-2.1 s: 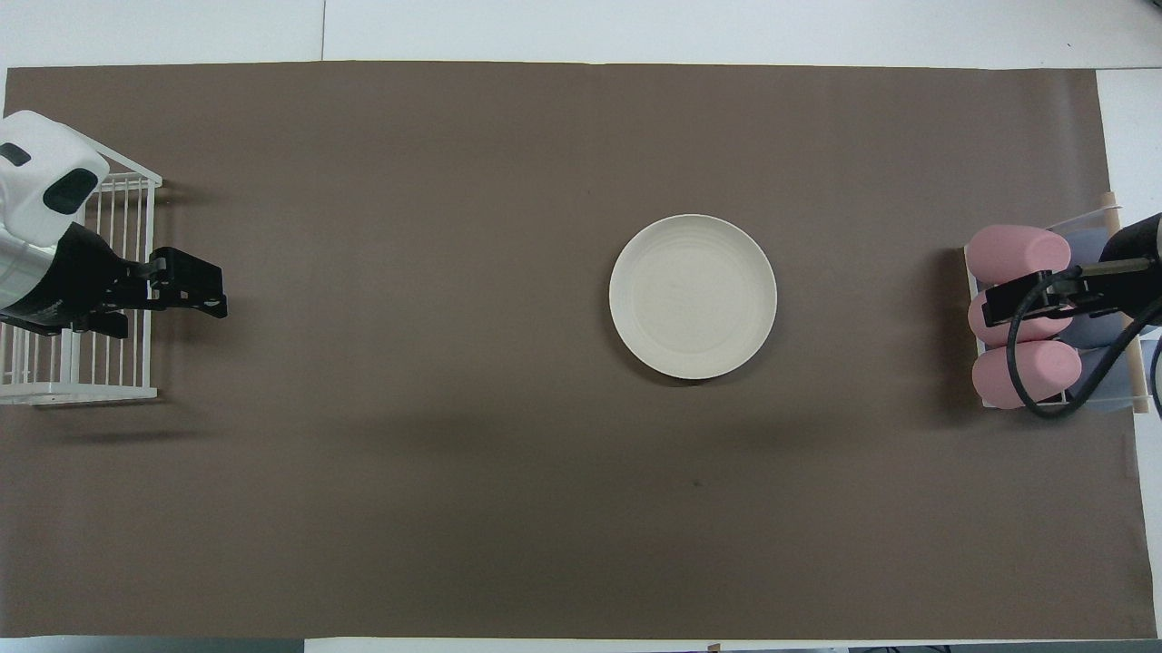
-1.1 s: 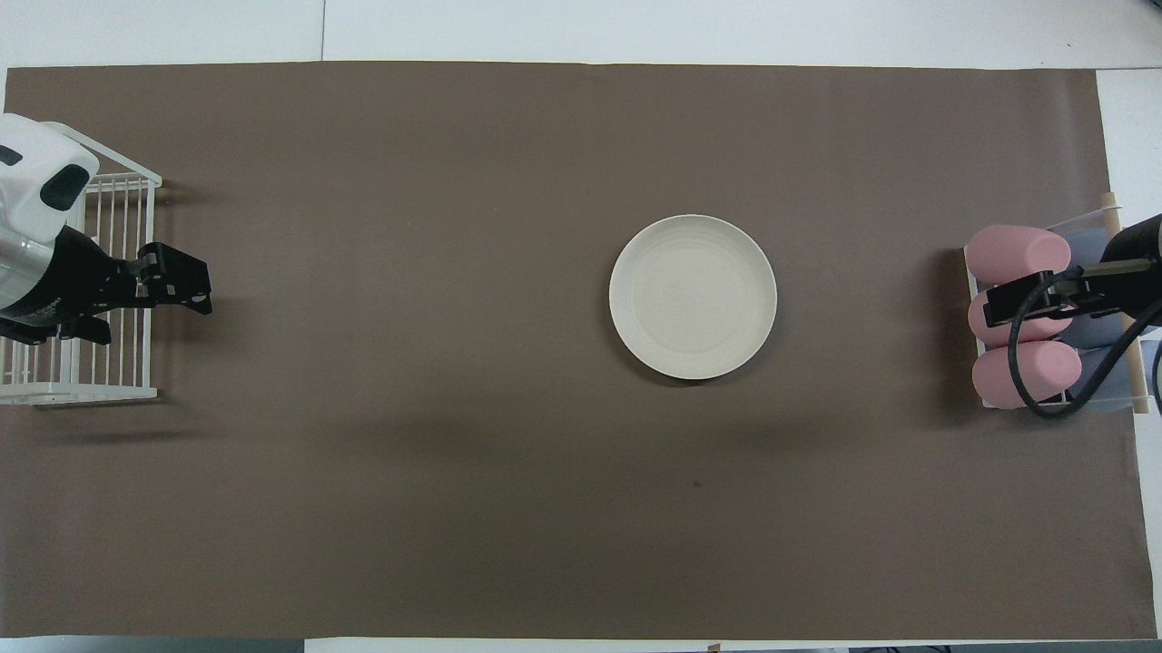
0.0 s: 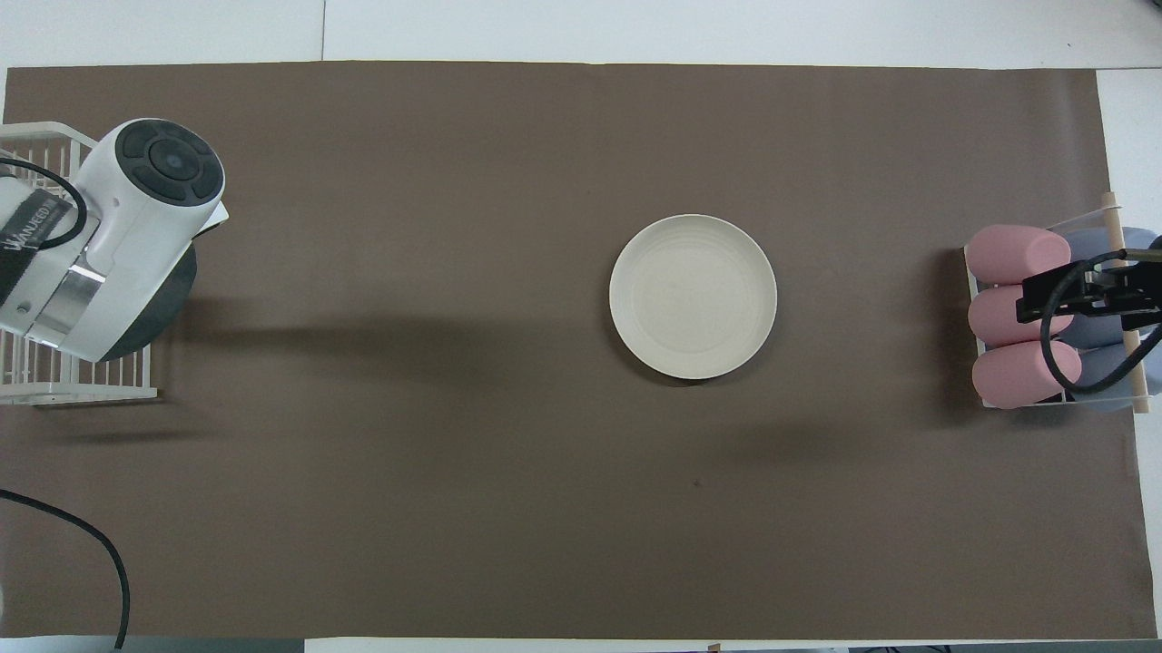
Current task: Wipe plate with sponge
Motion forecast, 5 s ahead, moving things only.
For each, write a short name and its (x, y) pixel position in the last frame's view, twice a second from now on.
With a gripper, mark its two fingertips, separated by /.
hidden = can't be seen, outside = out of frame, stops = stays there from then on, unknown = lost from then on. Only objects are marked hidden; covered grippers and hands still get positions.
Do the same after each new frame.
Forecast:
silver mesh sponge: hidden hidden hidden hidden (5, 307) (121, 332) (247, 351) (344, 400) (429, 437) (484, 446) (494, 444)
robot's left gripper: (123, 283)/(24, 260) (110, 294)/(20, 268) (62, 284)/(56, 282) (47, 273)/(43, 272) (5, 284)/(1, 283) (101, 324)/(98, 325) (213, 344)/(211, 345) (310, 397)/(310, 398) (389, 446)/(389, 447) (443, 450)/(443, 451) (454, 448)/(454, 448)
robot's right gripper: (1123, 316)/(1022, 311) (1101, 336)/(1007, 291) (1057, 338)/(980, 269) (985, 352)/(927, 269) (997, 344)/(948, 256) (954, 338)/(919, 246) (828, 344)/(813, 245) (746, 365)/(745, 264) (677, 413)/(677, 312) (597, 437)/(605, 335) (539, 482)/(546, 382)

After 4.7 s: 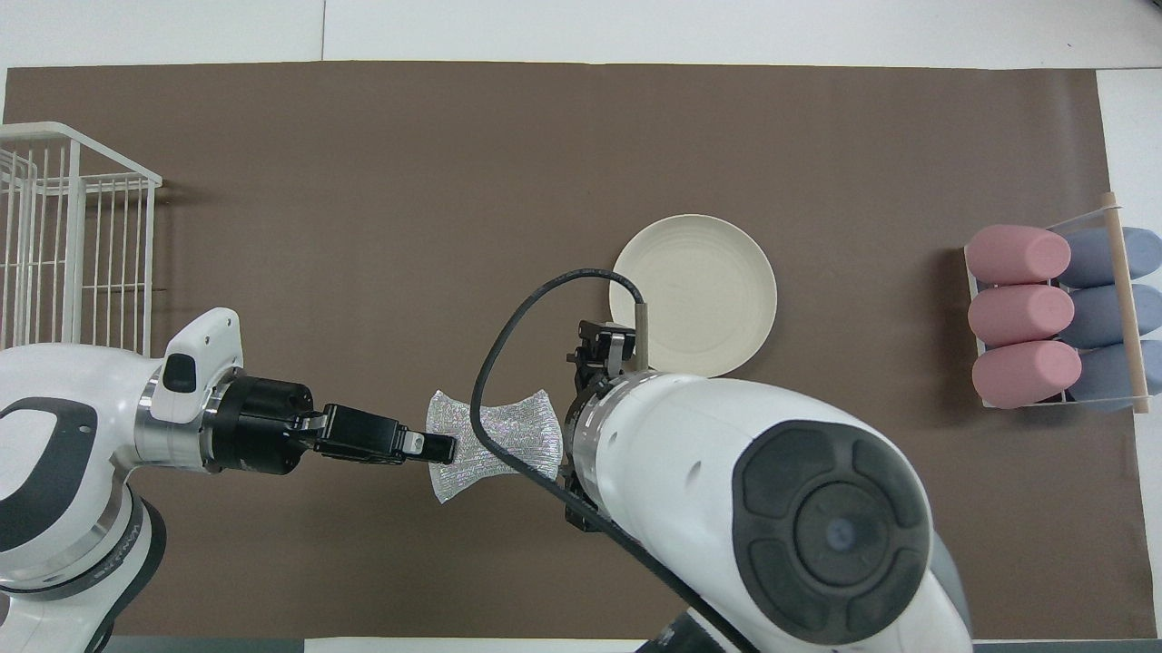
silver mesh sponge: (494, 444) (494, 444) (494, 444) (487, 441) (487, 441) (548, 436) (660, 379) (670, 353) (662, 341) (684, 326) (710, 317)
robot's left gripper: (448, 448)/(448, 449) (453, 447)/(453, 447) (453, 446)/(453, 447) (452, 446)/(452, 446) (448, 445)/(451, 452) (433, 444)/(435, 459) (405, 474)/(375, 474) (331, 463)/(271, 454) (279, 434)/(213, 429) (272, 424)/(205, 420) (272, 417)/(204, 417)
robot's right gripper: (570, 464)/(576, 364) (524, 481)/(531, 382) (516, 463)/(521, 405) (514, 439)/(515, 430) (515, 438)/(516, 429) (574, 425)/(572, 416) (685, 361)/(682, 354) (690, 329)/(687, 323) (683, 326)/(681, 320) (699, 310)/(697, 305) (732, 297)/(729, 292)

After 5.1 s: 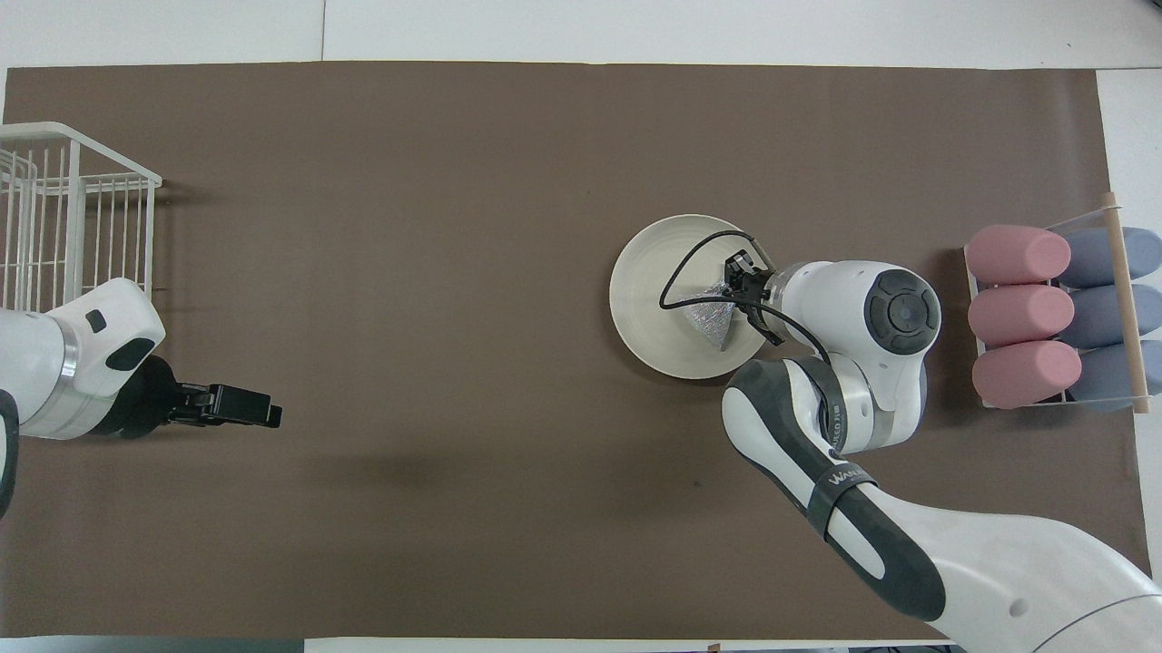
silver mesh sponge: (714, 316) (678, 326) (684, 322) (689, 319) (645, 336) (645, 334) (648, 360) (587, 391) (517, 406) (501, 407) (501, 398)
robot's left gripper: (272, 416)/(204, 416) (272, 411)/(204, 414) (273, 410)/(204, 415) (271, 406)/(203, 410) (288, 386)/(217, 387) (291, 379)/(219, 384) (338, 374)/(275, 394) (397, 354)/(362, 393) (490, 369)/(470, 412) (500, 382)/(483, 419) (495, 386)/(494, 389)
robot's right gripper: (731, 297)/(728, 292) (694, 311)/(692, 305) (707, 302)/(705, 297) (721, 297)/(718, 292) (661, 323)/(659, 318) (663, 316)/(661, 310) (694, 348)/(691, 340) (623, 385)/(621, 376) (551, 395)/(549, 386) stops

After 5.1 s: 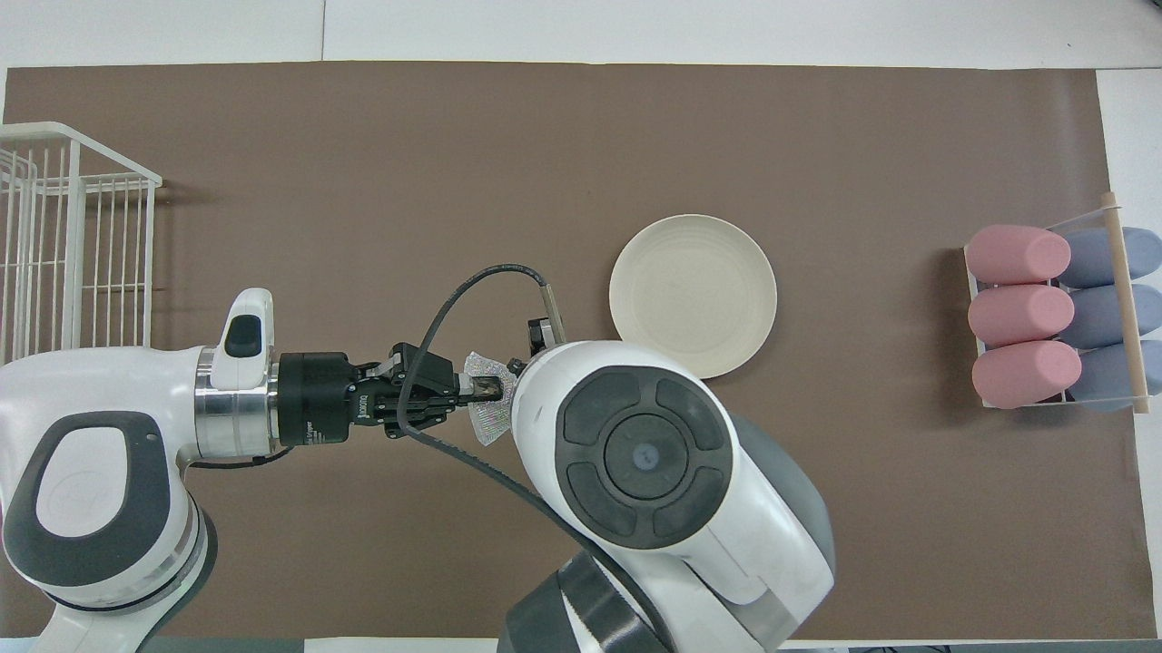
silver mesh sponge: (501, 395) (504, 389) (488, 362) (400, 354) (271, 352) hidden hidden hidden hidden hidden hidden
robot's left gripper: (495, 386)/(494, 388) (491, 383)/(490, 385) (458, 354)/(456, 356) (377, 347)/(374, 348) (248, 337)/(244, 338) (149, 335)/(144, 335) (19, 276)/(13, 276) (25, 235)/(20, 234) (32, 237)/(28, 237) (66, 249)/(46, 247) (105, 248)/(20, 240)
robot's right gripper: (547, 392)/(545, 383) (563, 406)/(551, 350) (716, 382)/(660, 304) (941, 338)/(851, 294) (1037, 306)/(942, 290) (1099, 292)/(1001, 293) (1121, 292)/(1023, 291) (1134, 292)/(1035, 290) stops

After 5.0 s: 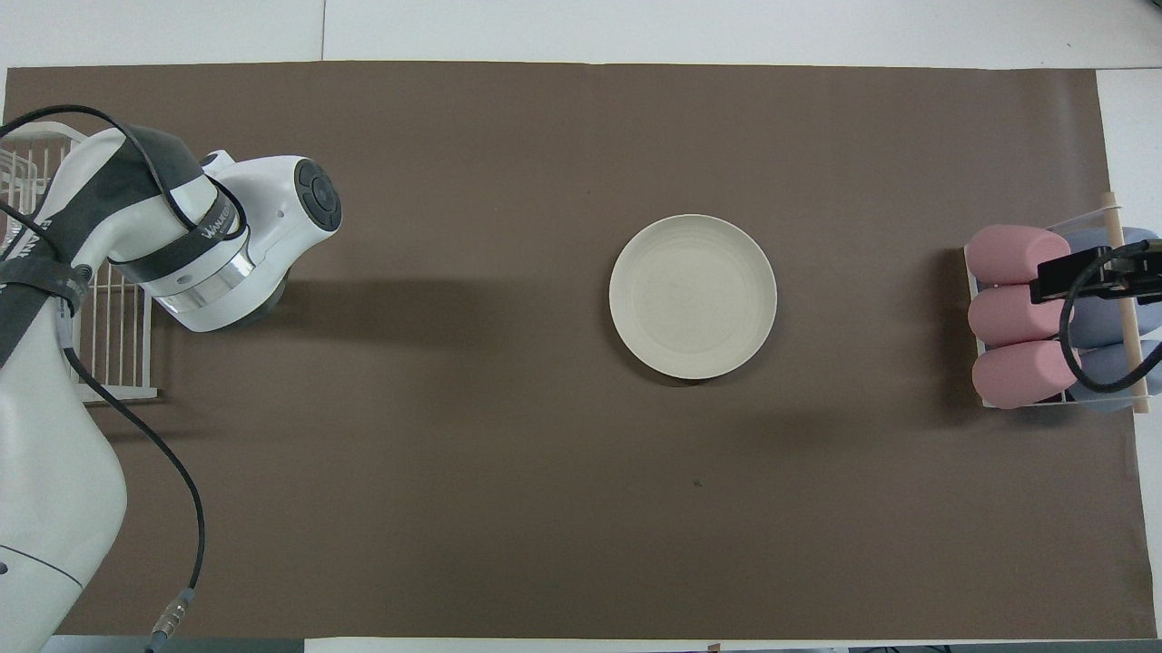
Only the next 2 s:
silver mesh sponge: hidden (37, 261) (44, 257) (51, 236) (51, 236)
robot's left gripper: (105, 248)/(20, 240) (105, 235)/outside (109, 254)/(3, 278) (144, 306)/(46, 326) (154, 303)/(52, 320)

